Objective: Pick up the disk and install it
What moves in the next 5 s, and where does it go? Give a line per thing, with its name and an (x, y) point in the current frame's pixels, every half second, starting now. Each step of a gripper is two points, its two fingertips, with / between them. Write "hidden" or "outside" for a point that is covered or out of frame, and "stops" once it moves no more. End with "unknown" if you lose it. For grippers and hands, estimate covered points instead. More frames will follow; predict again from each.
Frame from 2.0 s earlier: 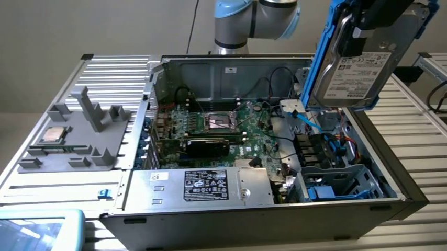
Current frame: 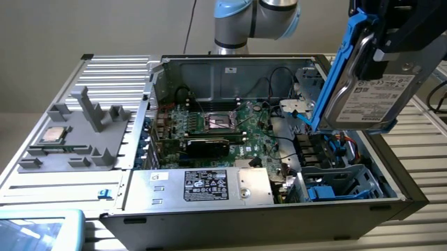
hard disk in blue caddy: (377, 73) (378, 80) (378, 86) (377, 93) (376, 101) (374, 109) (373, 117) (372, 125) (370, 130) (369, 132) (367, 135)
gripper: (357, 63)/(368, 76) (360, 69)/(371, 83) (359, 75)/(370, 89) (358, 83)/(369, 98) (360, 93)/(371, 109) (360, 103)/(370, 119) (358, 110)/(368, 126) (356, 117)/(366, 134) (355, 120)/(365, 136) (353, 122)/(363, 139) (351, 126)/(360, 142)

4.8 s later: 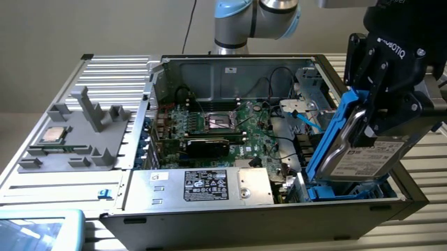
hard disk in blue caddy: (367, 134) (366, 136) (364, 135) (363, 134) (363, 134) (362, 135) (362, 135) (361, 137) (361, 139) (360, 141) (360, 143)
gripper: (352, 125)/(361, 141) (350, 127)/(359, 143) (347, 124)/(355, 140) (346, 125)/(355, 141) (347, 125)/(356, 141) (346, 126)/(355, 141) (344, 126)/(354, 142) (344, 128)/(353, 144) (343, 130)/(352, 145) (343, 131)/(352, 147) (342, 133)/(351, 149)

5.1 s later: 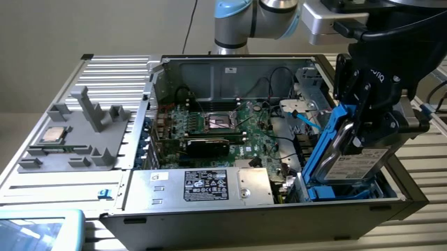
hard disk in blue caddy: (360, 143) (359, 143) (358, 142) (357, 143) (356, 144) (356, 145) (355, 147) (353, 148) (351, 153) (348, 157) (346, 162)
gripper: (342, 134)/(351, 149) (341, 134)/(350, 149) (341, 133)/(349, 148) (340, 134)/(349, 149) (339, 136)/(347, 151) (338, 137)/(346, 153) (337, 139)/(345, 154) stops

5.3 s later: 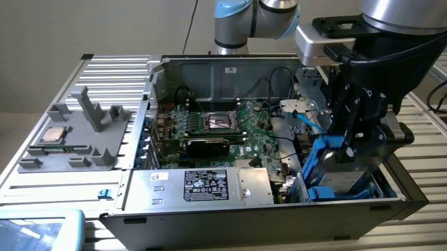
hard disk in blue caddy: (344, 165) (333, 188) stops
gripper: (335, 141)/(344, 157) (333, 135)/(348, 161) (333, 135)/(348, 161) (333, 135)/(348, 161) (333, 135)/(348, 161) (336, 134)/(351, 161) (341, 133)/(356, 158) (341, 128)/(355, 153) (344, 123)/(358, 146) (352, 122)/(367, 144) (356, 125)/(370, 147)

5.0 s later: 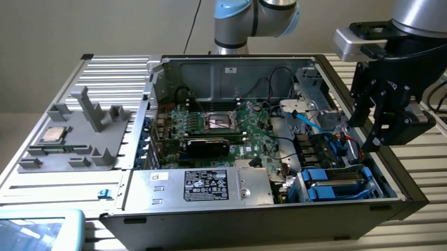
gripper: (356, 125)/(370, 147) (355, 128)/(366, 150) (350, 127)/(360, 150) (345, 128)/(353, 151) (343, 130)/(350, 152) (340, 131)/(346, 153) (339, 131)/(343, 153) (338, 133)/(341, 150) (337, 133)/(339, 145) stops

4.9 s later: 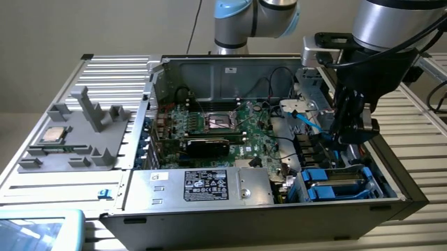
gripper: (336, 135)/(339, 146) (336, 136)/(338, 148) (334, 138)/(336, 150) (334, 141)/(335, 152) (333, 141)/(335, 153) (333, 141)/(335, 153) (336, 135)/(339, 152) (340, 131)/(343, 149) (345, 124)/(348, 142) (349, 119)/(353, 137) (350, 122)/(354, 141)

